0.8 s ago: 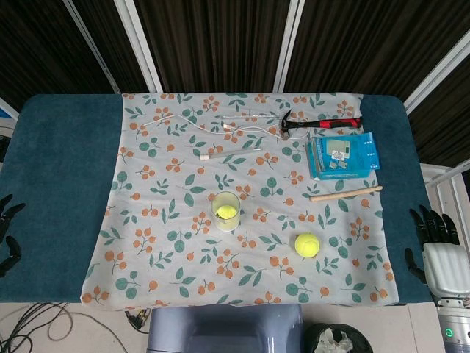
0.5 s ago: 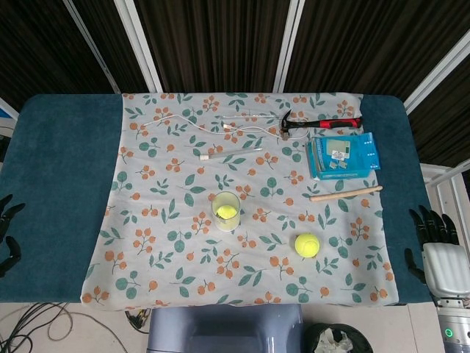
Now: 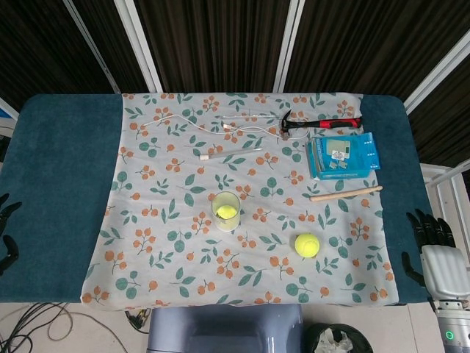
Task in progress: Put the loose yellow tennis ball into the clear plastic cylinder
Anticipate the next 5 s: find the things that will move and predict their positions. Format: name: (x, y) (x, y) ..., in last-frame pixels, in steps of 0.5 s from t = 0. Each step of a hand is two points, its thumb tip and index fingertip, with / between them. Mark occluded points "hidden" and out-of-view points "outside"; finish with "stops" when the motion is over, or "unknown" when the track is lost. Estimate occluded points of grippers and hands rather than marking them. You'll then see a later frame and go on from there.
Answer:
yellow tennis ball: (307, 245) (307, 245) (307, 245) (307, 245) (307, 246) (307, 245) (308, 229) (304, 196) (266, 193) (242, 191) (227, 195)
left robot hand: (5, 236)/(21, 203) (7, 236)/(23, 203) (5, 235)/(20, 202) (2, 234)/(16, 201) (0, 234)/(13, 201) (0, 234)/(11, 201) (0, 235)/(7, 201) (0, 235)/(7, 201) (0, 236)/(7, 201) stops
right robot hand: (404, 253)/(408, 213) (377, 262)/(375, 216) (338, 260)/(331, 215) (314, 261)/(303, 219) (307, 262)/(297, 229) (303, 258)/(296, 235) (304, 242)/(298, 219) (299, 210)/(293, 186) (263, 207)/(254, 183) (239, 206)/(229, 183) (225, 210)/(215, 186)

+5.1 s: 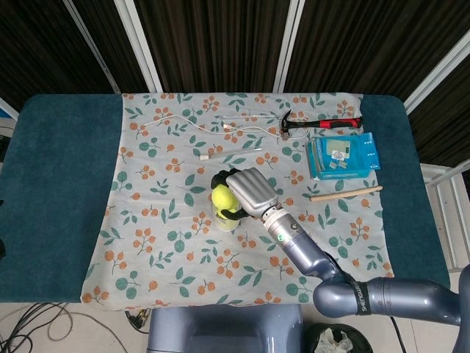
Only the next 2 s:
yellow tennis ball: (225, 196) (222, 202) (225, 210) stops
right robot hand: (222, 212)/(212, 188) (224, 214)/(211, 187) (229, 204)/(213, 169) (300, 187)/(292, 146) (370, 231)/(371, 191)

